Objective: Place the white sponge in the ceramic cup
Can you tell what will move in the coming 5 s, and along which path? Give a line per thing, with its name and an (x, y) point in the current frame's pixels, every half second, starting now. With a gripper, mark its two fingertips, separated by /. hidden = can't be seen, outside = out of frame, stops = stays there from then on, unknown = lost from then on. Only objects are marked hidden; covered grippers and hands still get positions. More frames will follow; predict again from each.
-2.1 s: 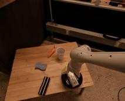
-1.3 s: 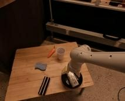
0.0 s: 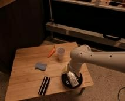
robot's right gripper: (62, 72)/(77, 74) (60, 71)/(74, 71) (56, 70)/(70, 69) (55, 68)/(68, 66) (41, 62)/(55, 59) (38, 61)/(52, 57) (41, 63)/(54, 59) (43, 69)/(55, 63) (38, 70)/(50, 60) (37, 71)/(48, 61) (39, 69)/(48, 60)

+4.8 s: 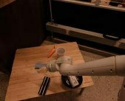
robot's right gripper: (37, 70)/(47, 60) (40, 68)/(49, 59) (42, 66)/(51, 58) (43, 67)/(50, 57) (42, 67)/(48, 57) (41, 68)/(47, 58) (41, 70)/(46, 59) (40, 71)/(45, 61) (39, 72)/(44, 61) (39, 71)/(43, 63) (41, 67)/(42, 65)

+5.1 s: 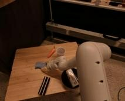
blue-grey sponge: (41, 66) (41, 66) (39, 58) (44, 53) (49, 48) (52, 46) (55, 46) (58, 46) (59, 47) (60, 47) (60, 48)
robot's right gripper: (41, 67)/(42, 66) (41, 66)/(41, 66) (41, 58)/(41, 58) (44, 51)/(45, 51) (51, 47)/(51, 47) (54, 47)/(55, 47) (58, 47)/(58, 47) (60, 47)/(61, 47) (61, 47)/(62, 47) (62, 48)/(62, 48) (60, 50)/(64, 47)

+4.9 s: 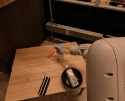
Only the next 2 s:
robot's right gripper: (61, 49)/(63, 47) (59, 51)/(65, 46) stops

